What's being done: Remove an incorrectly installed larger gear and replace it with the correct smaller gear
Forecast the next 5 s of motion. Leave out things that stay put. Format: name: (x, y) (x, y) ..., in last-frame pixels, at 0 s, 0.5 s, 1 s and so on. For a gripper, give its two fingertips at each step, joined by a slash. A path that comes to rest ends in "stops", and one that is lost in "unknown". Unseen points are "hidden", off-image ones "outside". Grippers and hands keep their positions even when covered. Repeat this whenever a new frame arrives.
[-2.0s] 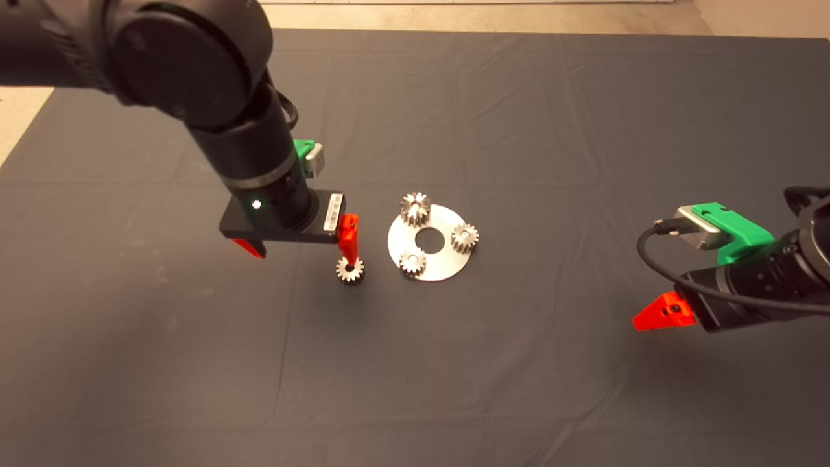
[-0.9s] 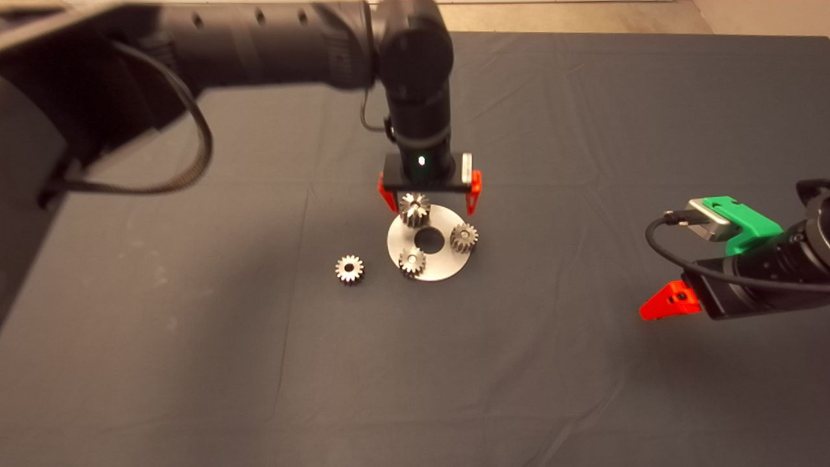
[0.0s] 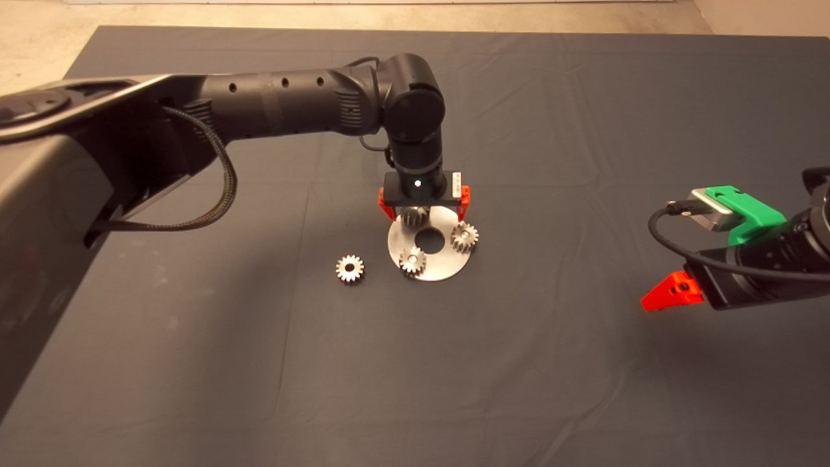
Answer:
left gripper: (393, 219)/(462, 221) (388, 212)/(454, 212) (389, 210)/(451, 210) (390, 209)/(449, 209) (394, 212)/(447, 213) (397, 216)/(445, 217) (399, 220)/(444, 221) (397, 217)/(440, 218) (394, 212)/(434, 212) stops
right gripper: (641, 301)/(645, 310) (644, 292)/(648, 300) (646, 283)/(650, 292) (648, 274)/(652, 283) (649, 272)/(653, 281) (649, 271)/(653, 280) stops

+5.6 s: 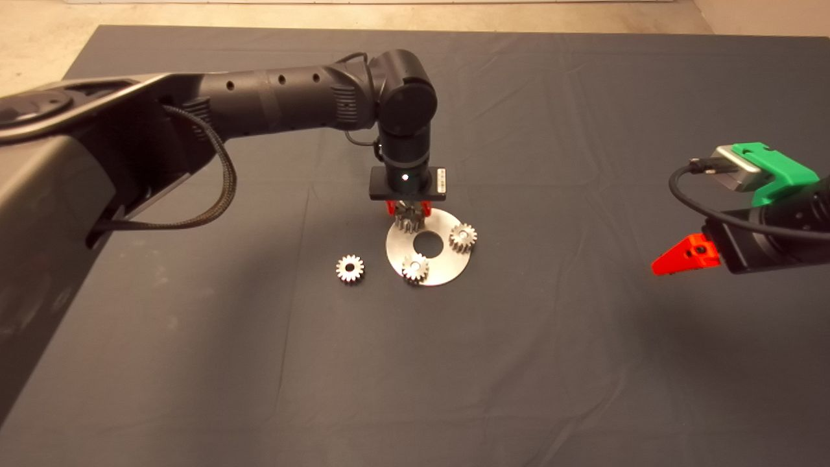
large steel gear: (409, 215) (398, 217) (368, 212) (337, 207) (307, 219) (305, 227) (306, 230) (307, 231) (307, 231) (307, 231) hidden
small steel gear: (415, 269) (420, 276) (423, 280) stops
left gripper: (392, 217)/(427, 217) (380, 218)/(416, 219) (351, 213)/(386, 214) (320, 210)/(357, 210) (290, 220)/(326, 221) (287, 225)/(324, 226) (288, 227)/(327, 228) (297, 228)/(338, 230) (310, 235)/(356, 235) (310, 241)/(358, 240) (310, 246)/(358, 243)

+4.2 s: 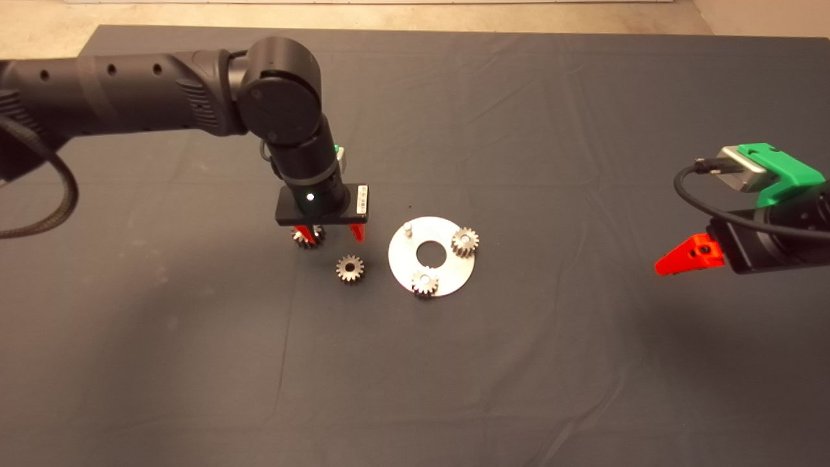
left gripper: (314, 243)/(362, 243) (308, 240)/(356, 238) (312, 250)/(360, 246) (317, 258)/(364, 254) (321, 260)/(366, 256) (324, 270)/(369, 266) (326, 269)/(371, 264) (329, 267)/(375, 263) (331, 271)/(376, 267) (331, 274)/(376, 270) (333, 280)/(374, 276)
right gripper: (654, 266)/(658, 275) (654, 266)/(658, 275) (654, 266)/(658, 275) (654, 266)/(658, 275) (654, 265)/(658, 274) (656, 261)/(660, 270) (657, 260)/(661, 269) (657, 259)/(661, 268) (656, 257)/(660, 266) (656, 257)/(660, 266) (658, 249)/(663, 258)

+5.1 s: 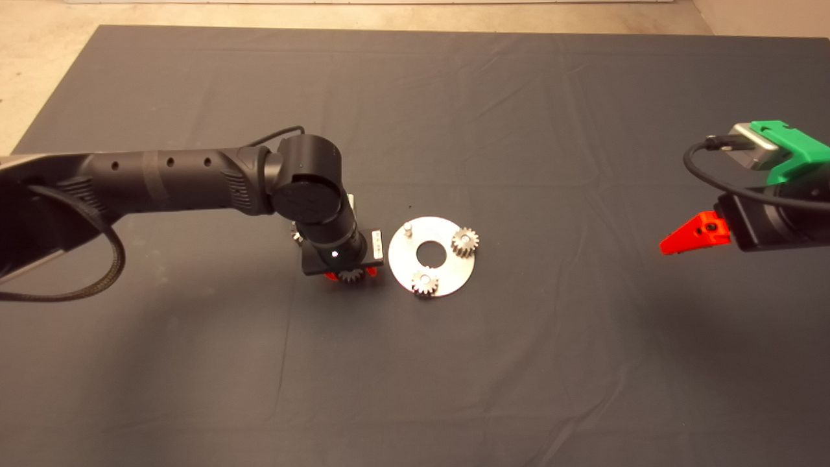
small steel gear: (350, 270) (348, 270) (348, 270) (348, 270) (350, 253) (366, 231) (377, 221) (385, 218) (408, 225) stops
left gripper: (333, 282)/(373, 278) (332, 277)/(366, 273) (332, 276)/(366, 272) (332, 276)/(366, 272) (334, 257)/(369, 253) (348, 233)/(384, 230) (360, 224)/(395, 221) (368, 220)/(402, 219) (392, 227)/(426, 226) stops

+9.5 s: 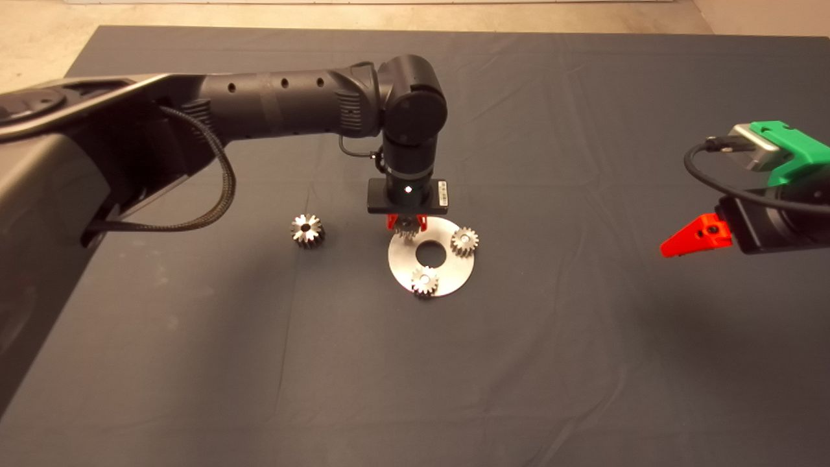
small steel gear: (407, 224) (407, 225) (407, 225) (407, 226) (408, 227) (408, 229) (408, 232) (407, 236) (407, 240) stops

